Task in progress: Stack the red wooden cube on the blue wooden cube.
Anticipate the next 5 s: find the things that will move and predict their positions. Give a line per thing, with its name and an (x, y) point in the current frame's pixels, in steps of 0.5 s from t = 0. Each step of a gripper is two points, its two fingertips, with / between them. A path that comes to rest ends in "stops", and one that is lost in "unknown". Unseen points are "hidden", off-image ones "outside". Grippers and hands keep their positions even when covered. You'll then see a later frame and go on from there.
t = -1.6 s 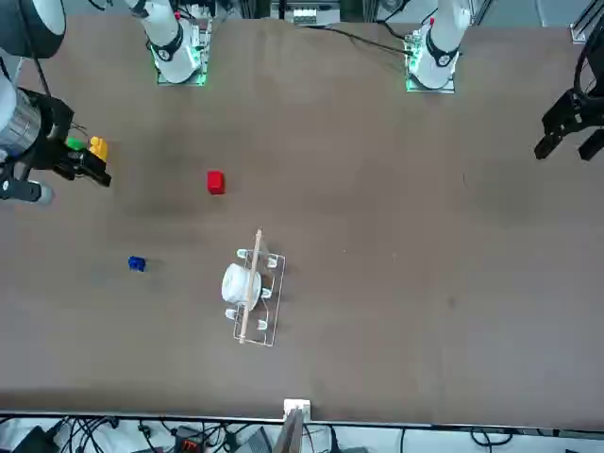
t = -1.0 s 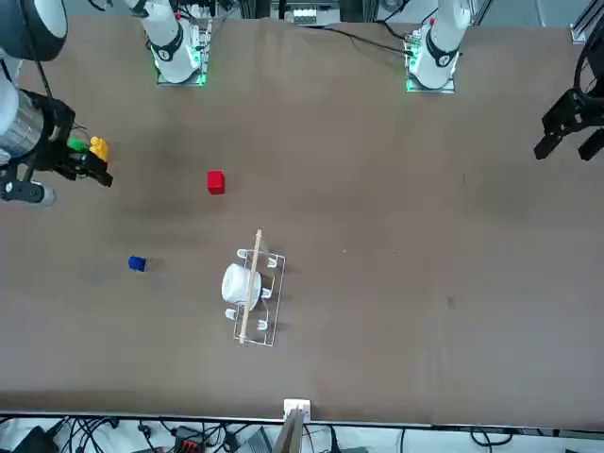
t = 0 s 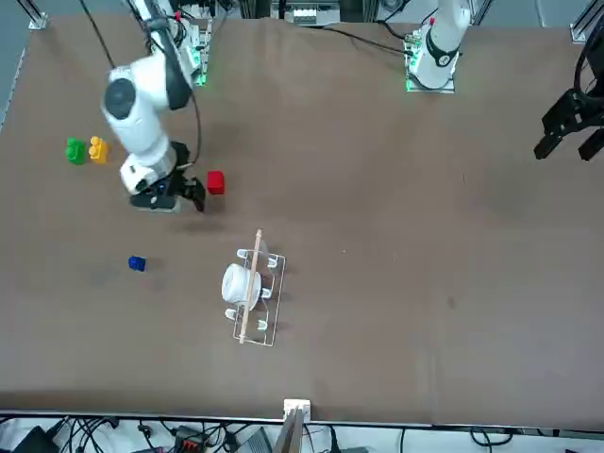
red wooden cube: (216, 182) (216, 182) (216, 182) (217, 183) (218, 183) (217, 183) (217, 184) (212, 193) (192, 212) (155, 238) (125, 257)
left gripper: (201, 210)/(179, 207) (213, 202)/(194, 200) (224, 195)/(206, 193) (227, 188)/(210, 186) (229, 184)/(212, 182) (228, 183)/(212, 181) (227, 184)/(212, 182) (223, 194)/(206, 191) (203, 213)/(184, 210) (167, 236)/(146, 237) (138, 252)/(116, 259)

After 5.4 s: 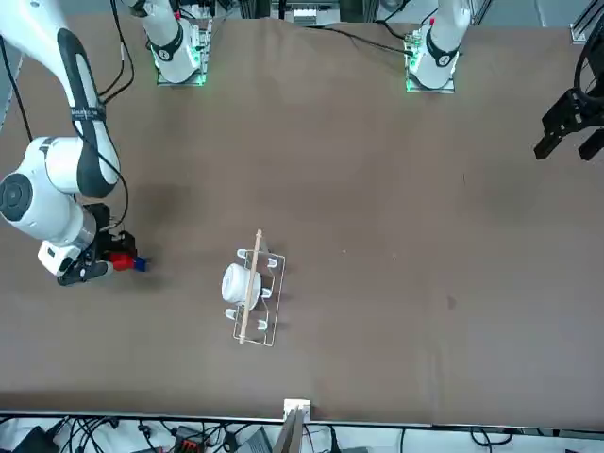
left gripper: (132, 253)/(113, 261) (133, 252)/(117, 263) (135, 253)/(120, 264) (137, 254)/(122, 265) (138, 254)/(123, 265) (138, 254)/(123, 265) (138, 254)/(123, 265) (139, 254)/(123, 265) (139, 254)/(120, 267) (132, 256)/(108, 268) (115, 249)/(86, 255)

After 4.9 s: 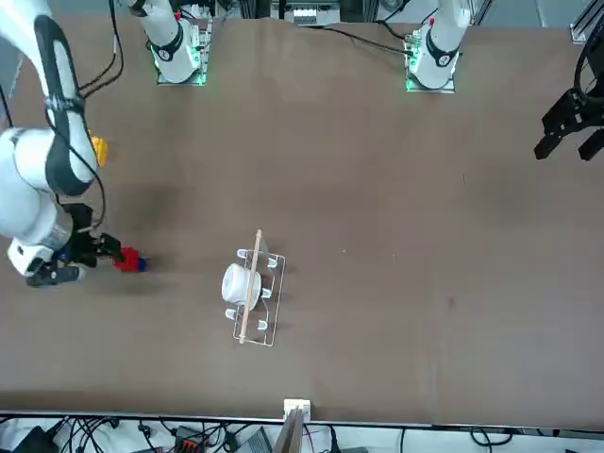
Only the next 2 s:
left gripper: (122, 259)/(93, 265) (97, 222)/(64, 224) (83, 191)/(46, 189) (81, 176)/(43, 172) (81, 174)/(43, 169)

